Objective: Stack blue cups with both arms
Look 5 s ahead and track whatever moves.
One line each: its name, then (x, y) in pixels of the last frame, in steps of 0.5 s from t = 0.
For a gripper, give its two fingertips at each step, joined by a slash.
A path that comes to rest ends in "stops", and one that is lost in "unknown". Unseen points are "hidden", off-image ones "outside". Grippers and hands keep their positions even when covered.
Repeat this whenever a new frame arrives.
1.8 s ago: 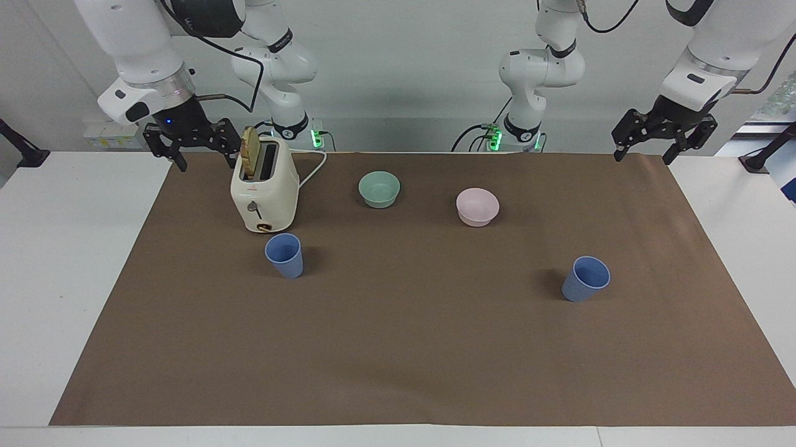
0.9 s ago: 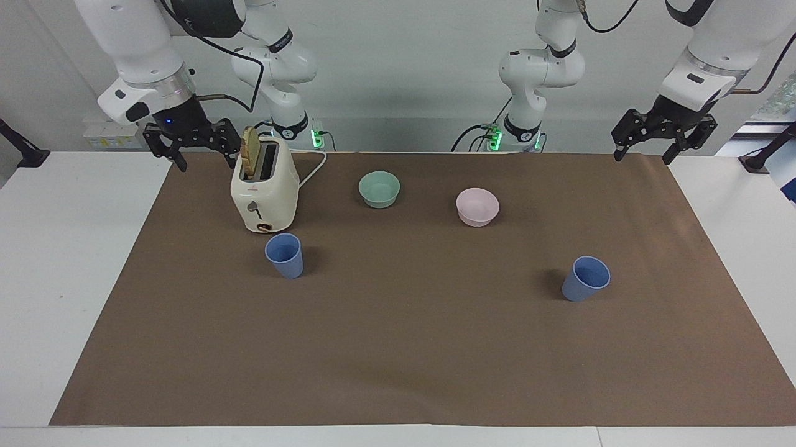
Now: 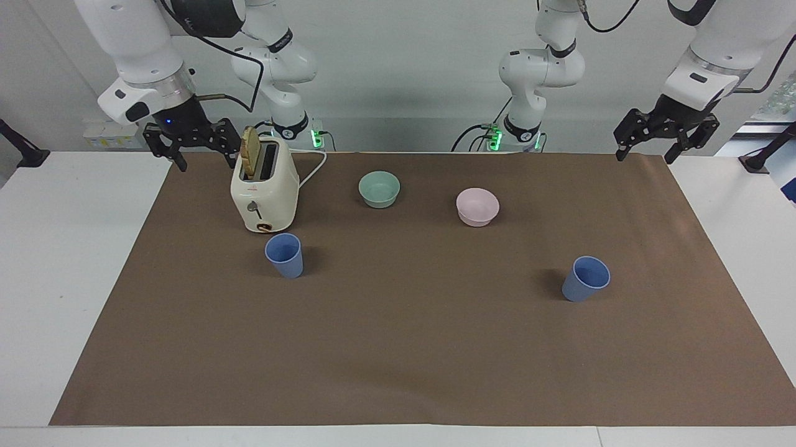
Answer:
blue cup: (586, 278) (586, 278) (586, 278) (586, 278) (586, 278) (586, 278) (586, 278) (586, 278) (584, 278) (555, 275) (479, 260)
robot's left gripper: (622, 158)/(668, 160) (622, 158)/(667, 160) (622, 158)/(667, 160) (618, 157)/(663, 160) (623, 162)/(670, 164) (623, 199)/(668, 200) (610, 248)/(651, 249) (595, 273)/(632, 274) (599, 278)/(612, 279) (579, 276)/(581, 276) (485, 258)/(487, 258)

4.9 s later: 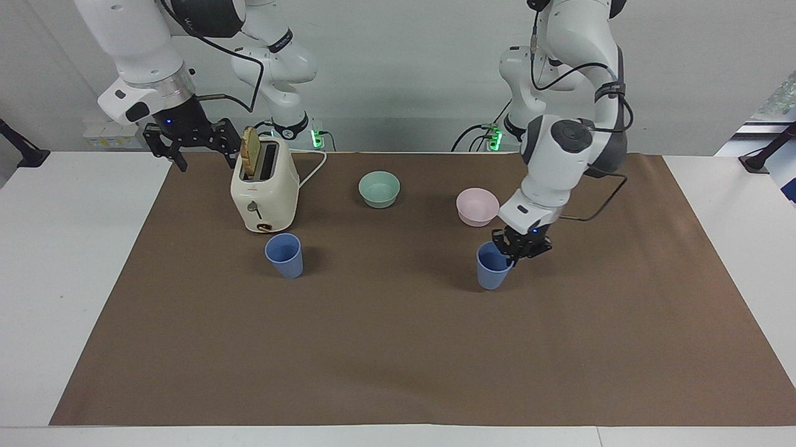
blue cup: (494, 266) (440, 245) stops
blue cup: (285, 255) (285, 255) (285, 255) (285, 255) (285, 255) (285, 255) (285, 255) (284, 255) (286, 249) (318, 221) (394, 199)
robot's left gripper: (512, 266)/(514, 266) (450, 244)/(456, 245) (443, 239)/(477, 246) (515, 223)/(554, 228) (609, 196)/(654, 202) (631, 171)/(678, 177) (639, 165)/(684, 170) stops
robot's right gripper: (186, 168)/(232, 166) (186, 168)/(231, 166) (187, 167)/(232, 164) (192, 178)/(236, 176) (198, 203)/(238, 202) (222, 238)/(260, 235) (244, 256)/(280, 251) (261, 264)/(278, 262) (270, 258)/(272, 257) (299, 226)/(301, 226) (381, 202)/(383, 202)

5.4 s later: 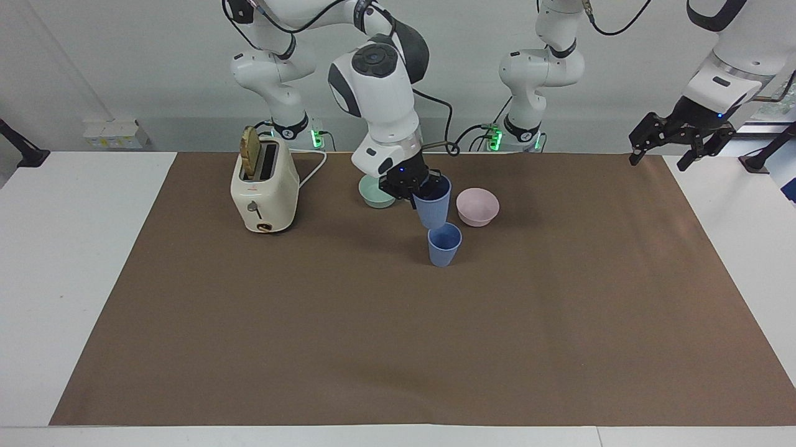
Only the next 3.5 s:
blue cup: (432, 201) (444, 213) (445, 225) (445, 238) stops
robot's right gripper: (414, 207)/(416, 207) (428, 218)/(430, 217) (429, 227)/(431, 226) (408, 230)/(437, 228) (369, 219)/(407, 218) (272, 192)/(315, 192) (216, 179)/(262, 177) (197, 175)/(243, 175)

